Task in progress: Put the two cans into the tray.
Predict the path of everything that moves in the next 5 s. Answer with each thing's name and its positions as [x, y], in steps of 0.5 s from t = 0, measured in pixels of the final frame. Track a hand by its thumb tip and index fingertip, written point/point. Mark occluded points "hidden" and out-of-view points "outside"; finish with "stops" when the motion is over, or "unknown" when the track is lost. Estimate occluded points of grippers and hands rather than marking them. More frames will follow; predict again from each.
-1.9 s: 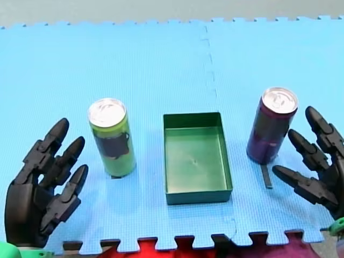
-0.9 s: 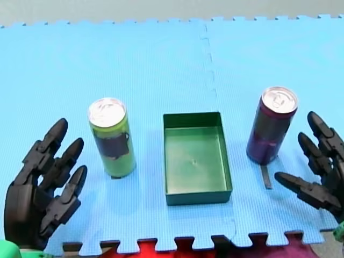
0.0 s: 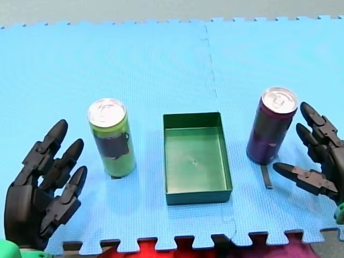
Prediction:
left robot hand: [84, 167]/[64, 120] [83, 167]/[62, 120] [83, 167]/[62, 121] [83, 167]/[62, 121] [82, 167]/[61, 120] [82, 167]/[61, 120] [81, 166]/[60, 120] [79, 164]/[58, 118] [77, 164]/[56, 117] [75, 166]/[54, 119] [75, 167]/[53, 120]
right robot hand: [274, 166]/[302, 103] [272, 156]/[300, 96] [269, 149]/[294, 94] [266, 148]/[290, 96] [263, 148]/[286, 98] [259, 159]/[282, 102] [257, 162]/[281, 102] [256, 158]/[282, 98] [255, 147]/[282, 86] [255, 145]/[282, 87] [252, 144]/[279, 87]

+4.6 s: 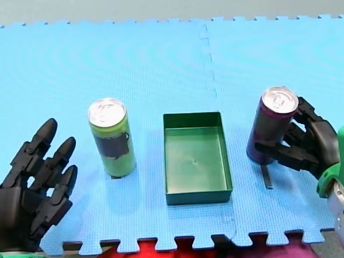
purple can: [272, 125] [268, 125] [263, 125] [258, 124] [258, 123] [264, 121] [258, 101] [255, 89] [246, 82] [225, 91] [209, 103]
left robot hand: [75, 166]/[53, 119] [74, 167]/[53, 120] [74, 168]/[53, 121] [74, 168]/[53, 121] [74, 168]/[53, 122] [66, 167]/[48, 120] [64, 168]/[48, 122] [63, 168]/[48, 123] [64, 169]/[50, 125] stops
right robot hand: [255, 145]/[282, 87] [252, 144]/[278, 86] [249, 143]/[274, 86] [246, 141]/[269, 86] [243, 143]/[262, 97] [246, 140]/[271, 97] [238, 119]/[271, 84] [234, 111]/[268, 67] [224, 108]/[259, 56] [206, 116]/[236, 63] [196, 123]/[220, 77]

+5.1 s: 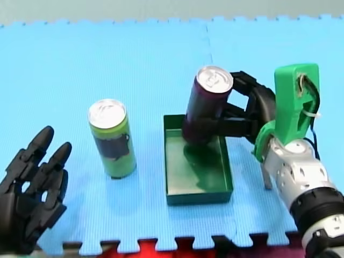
purple can: [206, 105] [206, 99] [207, 103] [209, 110] [210, 115] [211, 117] [210, 118] [207, 119] [207, 117] [207, 115] [207, 112]
left robot hand: [65, 170]/[51, 127] [66, 169]/[51, 126] [64, 171]/[50, 126] [62, 173]/[48, 128] [60, 174]/[45, 129] [58, 175]/[44, 130] [57, 176]/[44, 131] [59, 176]/[45, 131] [60, 174]/[47, 129] stops
right robot hand: [193, 124]/[217, 80] [191, 117]/[214, 71] [193, 121]/[212, 74] [196, 130]/[213, 82] [198, 136]/[214, 88] [198, 138]/[216, 91] [197, 138]/[217, 89] [198, 137]/[212, 77] [200, 137]/[215, 75] [204, 125]/[218, 62] [208, 106]/[222, 42]

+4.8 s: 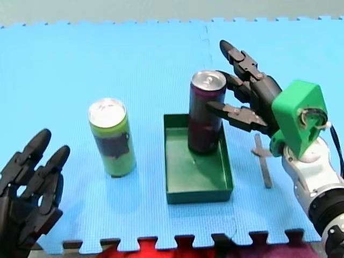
left robot hand: [60, 175]/[48, 130] [60, 174]/[47, 129] [59, 174]/[46, 129] [58, 174]/[46, 129] [57, 173]/[44, 128] [55, 172]/[42, 127] [53, 170]/[41, 125] [70, 171]/[37, 115] [84, 179]/[45, 112] [92, 188]/[61, 117] [97, 185]/[72, 116]
right robot hand: [206, 105]/[221, 41] [210, 106]/[224, 44] [214, 114]/[225, 54] [224, 121]/[234, 60] [237, 120]/[247, 57] [252, 121]/[264, 58] [277, 144]/[290, 85] [278, 152]/[290, 95] [278, 155]/[290, 98] [279, 154]/[292, 98] [279, 155]/[293, 99]

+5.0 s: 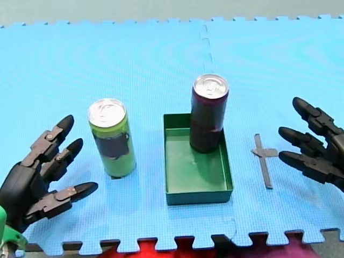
left robot hand: [97, 185]/[72, 116] [99, 177]/[74, 110] [105, 171]/[85, 105] [110, 169]/[93, 104] [112, 169]/[101, 103] [115, 162]/[100, 96] [112, 163]/[98, 98] [114, 156]/[99, 93] [113, 149]/[99, 87] [118, 149]/[106, 85] [121, 153]/[111, 89]
right robot hand: [279, 155]/[293, 99] [281, 157]/[295, 101] [283, 157]/[296, 100] [284, 156]/[298, 99] [284, 156]/[298, 100] [285, 158]/[299, 102] [288, 157]/[301, 101] [290, 155]/[304, 99] [290, 155]/[304, 99] [292, 155]/[307, 99] [293, 154]/[309, 98]

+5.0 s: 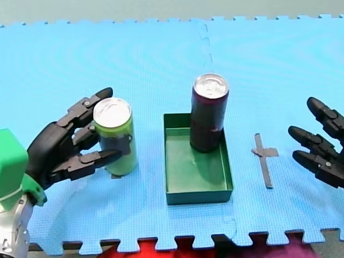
left robot hand: [121, 153]/[111, 89] [123, 152]/[114, 88] [123, 153]/[113, 88] [119, 154]/[108, 89] [115, 155]/[106, 93] [113, 155]/[104, 93] [114, 153]/[104, 89] [114, 160]/[103, 90] [116, 160]/[103, 89] [117, 156]/[97, 83] [119, 153]/[98, 82]
right robot hand: [293, 154]/[309, 98] [295, 152]/[311, 97] [295, 153]/[311, 98] [295, 152]/[311, 97] [295, 153]/[311, 99] [296, 152]/[311, 98] [296, 151]/[312, 97] [298, 150]/[314, 96] [299, 149]/[316, 96] [300, 147]/[317, 93] [302, 146]/[319, 92]

